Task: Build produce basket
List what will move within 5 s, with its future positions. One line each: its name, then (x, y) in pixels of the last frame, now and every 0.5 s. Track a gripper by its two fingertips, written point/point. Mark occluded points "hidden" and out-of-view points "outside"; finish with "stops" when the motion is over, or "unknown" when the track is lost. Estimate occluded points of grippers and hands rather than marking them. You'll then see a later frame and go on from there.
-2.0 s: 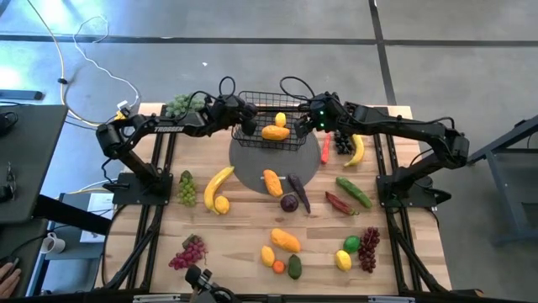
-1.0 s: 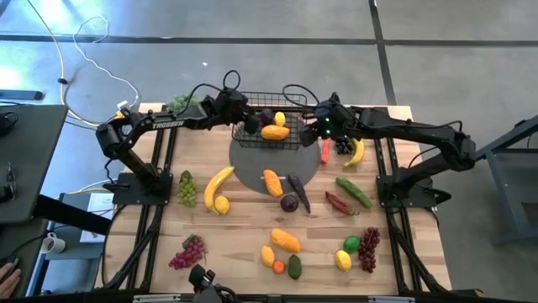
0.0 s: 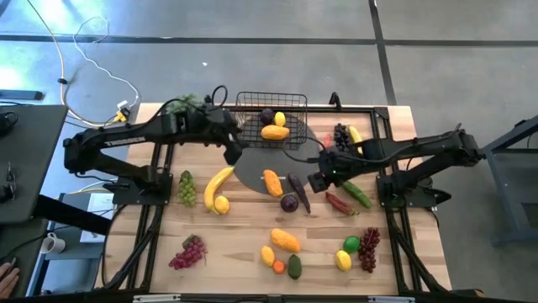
orange mango: (285, 240) (285, 240) (285, 240) (285, 240) (285, 240) (285, 240) (285, 240) (283, 239) (281, 239) (274, 229) (264, 209)
robot's left gripper: (242, 133)/(249, 145) (241, 152)/(246, 165) (233, 175)/(236, 189) (228, 184)/(233, 196) (227, 181)/(235, 192) (228, 179)/(236, 189) (228, 176)/(236, 186) (228, 175)/(236, 186) (228, 175)/(236, 187) (226, 163)/(232, 175) (221, 149)/(227, 162)
robot's right gripper: (313, 185)/(323, 182) (316, 198)/(327, 193) (308, 206)/(321, 200) (286, 228)/(295, 215) (289, 248)/(293, 231) (289, 249)/(293, 233) (290, 252)/(296, 236) (291, 248)/(295, 239) (291, 249)/(295, 242) (281, 241)/(285, 235) (269, 219)/(275, 214)

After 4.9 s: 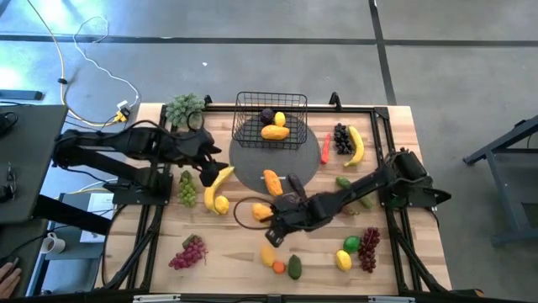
orange mango: (266, 215) (256, 186) (256, 150) (269, 116) (280, 120) (284, 126) (286, 136) stops
robot's left gripper: (222, 152)/(228, 164) (219, 144)/(226, 156) (216, 134)/(225, 144) (212, 123)/(222, 132) (208, 118)/(219, 125) (207, 116)/(218, 122) (208, 118)/(220, 124) (207, 126)/(218, 132) (207, 143)/(216, 152) (213, 161)/(212, 177) (214, 178)/(210, 193)
robot's right gripper: (271, 225)/(277, 219) (264, 198)/(269, 192) (266, 159)/(270, 153) (279, 124)/(283, 118) (289, 128)/(291, 122) (294, 139)/(296, 132) (293, 141)/(297, 131) (289, 133)/(294, 124) (286, 134)/(293, 125) (281, 148)/(289, 139) (282, 153)/(290, 144)

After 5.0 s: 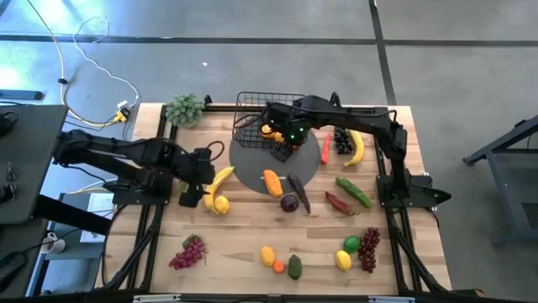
yellow lemon: (222, 205) (222, 205) hidden hidden hidden (210, 202) (217, 185) (250, 153) (271, 118) (274, 104) (276, 107)
robot's left gripper: (214, 178)/(210, 193) (220, 192)/(212, 205) (225, 200)/(216, 212) (228, 199)/(219, 211) (227, 201)/(219, 211) (228, 202)/(224, 209) (244, 185)/(242, 193) (265, 152)/(265, 161) (274, 111)/(277, 118) (275, 100)/(279, 106) (276, 105)/(281, 111)
robot's right gripper: (282, 153)/(290, 144) (285, 161)/(294, 150) (290, 166)/(299, 154) (290, 169)/(298, 157) (292, 170)/(300, 158) (294, 165)/(302, 153) (302, 144)/(312, 133) (316, 120)/(326, 109) (325, 102)/(336, 92) (322, 96)/(333, 86) (321, 98)/(334, 91)

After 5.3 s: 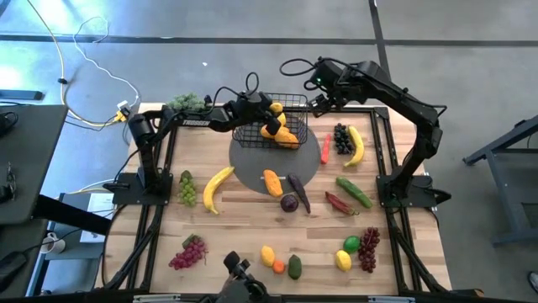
yellow lemon: (276, 109) (283, 116) (289, 122) stops
robot's left gripper: (274, 106)/(280, 113) (274, 108)/(281, 117) (275, 100)/(282, 111) (262, 86)/(268, 97) (236, 86)/(244, 98) (237, 104)/(243, 116) (230, 114)/(235, 127) (218, 117)/(223, 131) (217, 127)/(222, 142) (208, 134)/(214, 147) (206, 134)/(212, 147)
robot's right gripper: (324, 104)/(337, 97) (322, 111)/(335, 104) (320, 116)/(332, 107) (317, 123)/(328, 113) (312, 140)/(321, 128) (310, 151)/(315, 138) (303, 176)/(308, 162) (296, 199)/(296, 183) (290, 208)/(290, 193) stops

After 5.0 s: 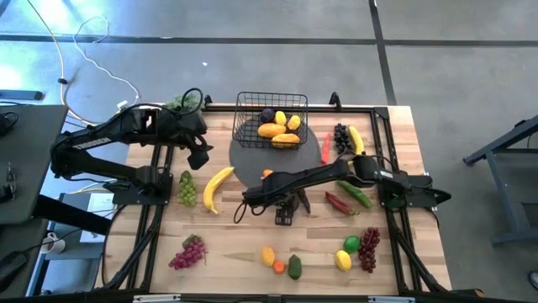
dark purple plum: (289, 203) (292, 202) (292, 202) (292, 203) (291, 199) (283, 179) hidden hidden (269, 98) (262, 106) (255, 114)
robot's left gripper: (206, 134)/(212, 147) (206, 134)/(212, 147) (206, 134)/(212, 147) (206, 134)/(212, 147) (206, 134)/(212, 147) (206, 133)/(212, 146) (208, 121)/(216, 134) (209, 93)/(220, 103) (202, 83)/(214, 92) stops
robot's right gripper: (288, 210)/(289, 195) (290, 211)/(291, 198) (289, 210)/(291, 202) (290, 210)/(292, 202) (288, 205)/(290, 197) (278, 176)/(281, 169) (279, 129)/(281, 124) (282, 102)/(284, 99) (262, 100)/(264, 97) (256, 111)/(258, 108) (256, 113)/(259, 109)

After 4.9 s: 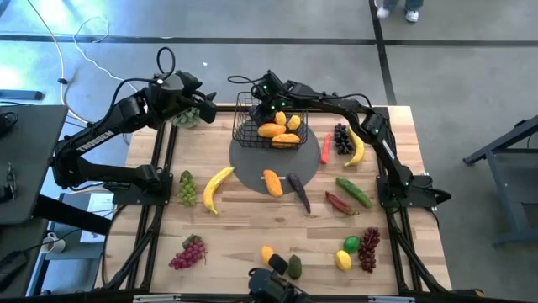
robot's left gripper: (203, 84)/(215, 93) (203, 84)/(215, 93) (201, 93)/(214, 103) (205, 110)/(214, 122) (204, 118)/(211, 132) (207, 132)/(211, 148) (210, 142)/(212, 158) stops
robot's right gripper: (256, 113)/(259, 110) (257, 111)/(263, 105) (263, 112)/(270, 106) (270, 124)/(277, 116) (279, 135)/(286, 126) (295, 151)/(303, 141) (295, 167)/(303, 157) (311, 186)/(320, 176) (335, 214)/(344, 205) (349, 242)/(360, 231) (349, 261)/(361, 253)

